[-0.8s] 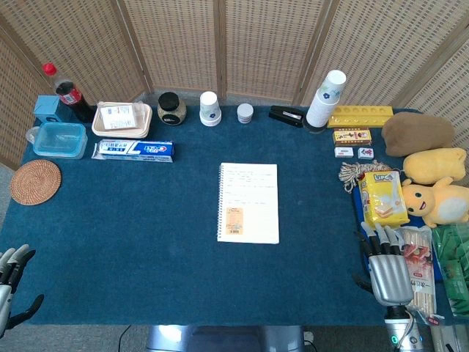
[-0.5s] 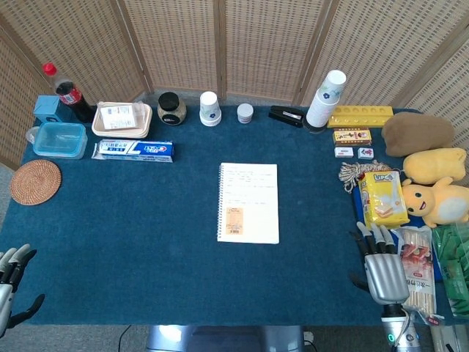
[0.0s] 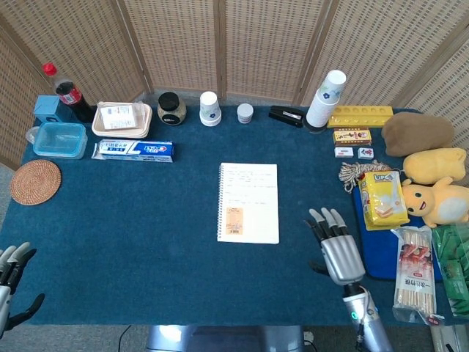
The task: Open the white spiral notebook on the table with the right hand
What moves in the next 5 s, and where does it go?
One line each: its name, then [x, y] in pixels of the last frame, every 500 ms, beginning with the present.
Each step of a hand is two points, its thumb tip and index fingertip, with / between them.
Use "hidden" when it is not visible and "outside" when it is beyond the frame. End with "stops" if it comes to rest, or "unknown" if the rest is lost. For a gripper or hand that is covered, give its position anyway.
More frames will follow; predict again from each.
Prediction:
white spiral notebook: [248, 203] [248, 203] [247, 201] [245, 198] [237, 188] [232, 182] [229, 179] [222, 176] [204, 177] [199, 178] [199, 178]
left robot hand: [44, 294]/[36, 249] [45, 291]/[37, 246] [44, 292]/[36, 247] [42, 292]/[34, 247] [41, 293]/[32, 249] [37, 295]/[25, 252] [32, 297]/[19, 254] [29, 299]/[15, 256] [21, 304]/[5, 262] [26, 303]/[13, 260] [40, 297]/[31, 253]
right robot hand: [309, 263]/[305, 221] [276, 249]/[266, 210] [273, 244]/[263, 205] [270, 238]/[260, 199] [258, 223]/[249, 182] [248, 213]/[236, 171] [229, 208]/[213, 166] [197, 204]/[179, 165] [181, 206]/[159, 168] [196, 206]/[175, 166] [235, 220]/[216, 178]

